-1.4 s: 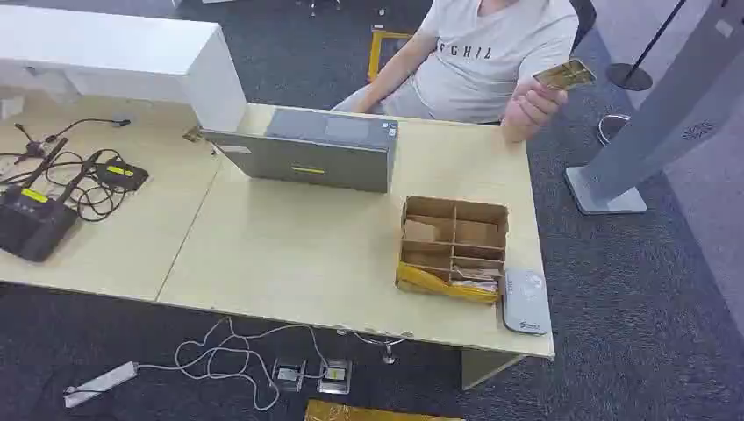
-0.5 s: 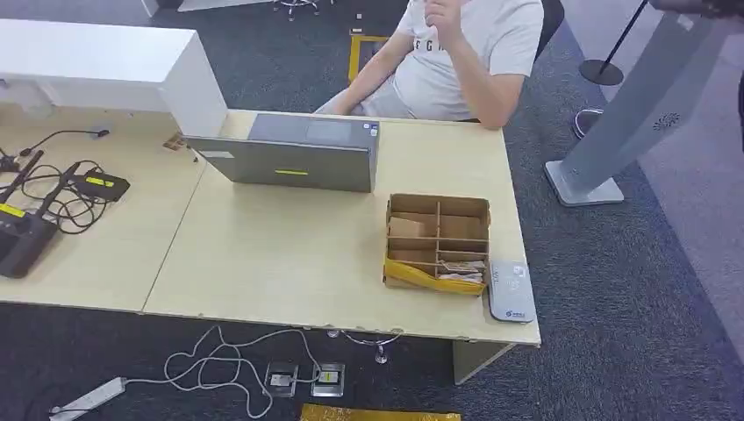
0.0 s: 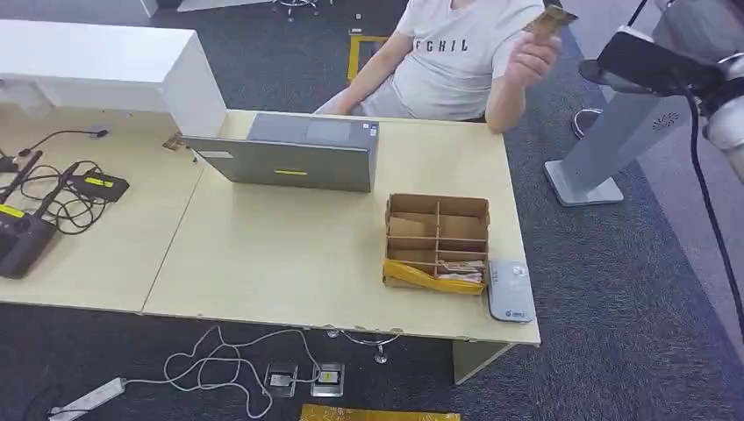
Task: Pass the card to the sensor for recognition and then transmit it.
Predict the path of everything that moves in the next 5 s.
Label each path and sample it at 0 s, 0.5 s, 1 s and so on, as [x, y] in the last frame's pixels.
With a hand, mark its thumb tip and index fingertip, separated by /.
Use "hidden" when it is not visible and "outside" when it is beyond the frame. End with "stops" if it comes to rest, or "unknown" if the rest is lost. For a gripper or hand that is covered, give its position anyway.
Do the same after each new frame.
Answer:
gold card: [550, 22] [581, 65] [612, 108] [635, 152] [626, 199] [617, 247] [586, 254] [570, 260] [561, 270] [555, 272] [544, 272]
human hand: [532, 36]/[556, 42] [559, 75]/[572, 82] [585, 114]/[589, 122] [587, 140]/[584, 149] [493, 112]/[491, 122] [400, 84]/[398, 94] stops
robot hand: [650, 41]/[658, 6] [649, 78]/[654, 50] [649, 115]/[651, 94] [646, 154]/[644, 139] [632, 201]/[628, 186] [618, 248]/[613, 234] [587, 255]/[581, 241] [572, 258]/[566, 244] [562, 269]/[555, 255] [557, 271]/[550, 258] [546, 272]/[539, 259]

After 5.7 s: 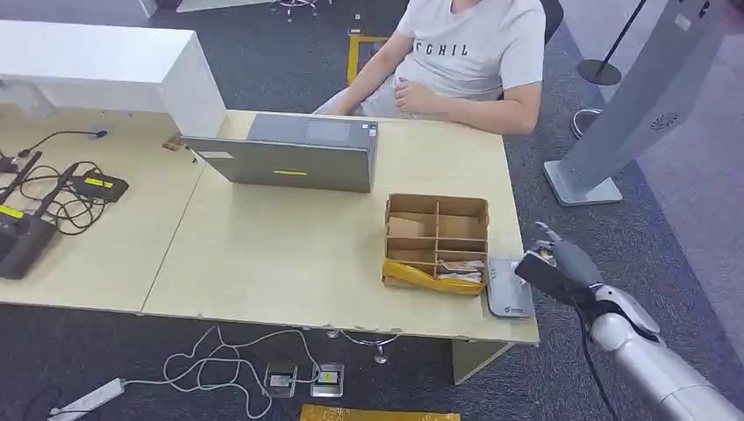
gold card: [541, 257] [589, 148] [564, 108] [527, 120] [522, 130] [450, 124] [430, 131] [424, 131] [425, 133] [427, 135] [423, 126]
human hand: [400, 79]/[395, 90] [446, 74]/[437, 89] [509, 97]/[470, 120] [516, 114]/[482, 128] [511, 126]/[479, 138] [452, 121]/[444, 126] [434, 128]/[430, 137] [422, 126]/[416, 141] [419, 126]/[414, 140] [423, 128]/[418, 141] [418, 119]/[411, 135]
robot hand: [543, 257]/[536, 244] [592, 150]/[586, 138] [567, 108]/[560, 91] [530, 119]/[524, 103] [525, 131]/[522, 116] [535, 158]/[530, 118] [567, 176]/[565, 140] [583, 212]/[579, 158] [549, 257]/[543, 201] [507, 267]/[506, 221] [484, 276]/[483, 229]

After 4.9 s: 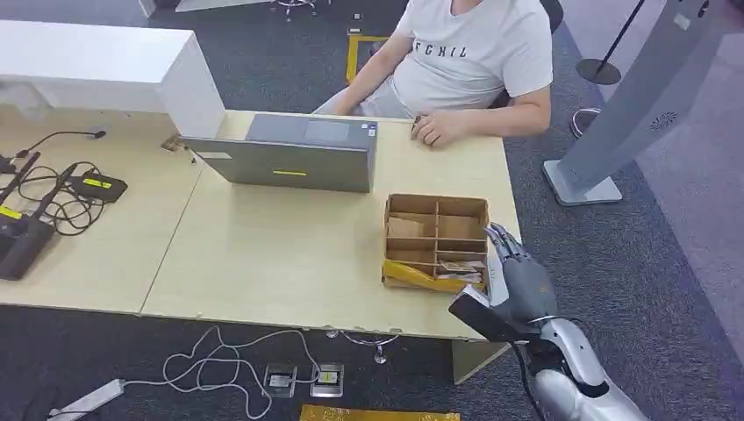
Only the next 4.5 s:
beige card: [462, 266] [462, 266] [462, 266] [462, 266] [462, 267] [461, 269] [458, 276] [457, 271] [480, 201] [486, 180]
human hand: [420, 117]/[412, 135] [413, 124]/[407, 137] [413, 124]/[407, 137] [412, 124]/[406, 137] [412, 124]/[407, 137] [412, 124]/[407, 137] [412, 123]/[406, 137] [412, 124]/[406, 137] [412, 124]/[407, 137] [457, 118]/[465, 163]
robot hand: [485, 276]/[485, 229] [479, 278]/[477, 228] [473, 280]/[472, 227] [471, 280]/[470, 228] [468, 279]/[466, 237] [465, 277]/[462, 261] [465, 281]/[462, 269] [460, 276]/[456, 263] [491, 197]/[480, 188] [498, 175]/[489, 167]

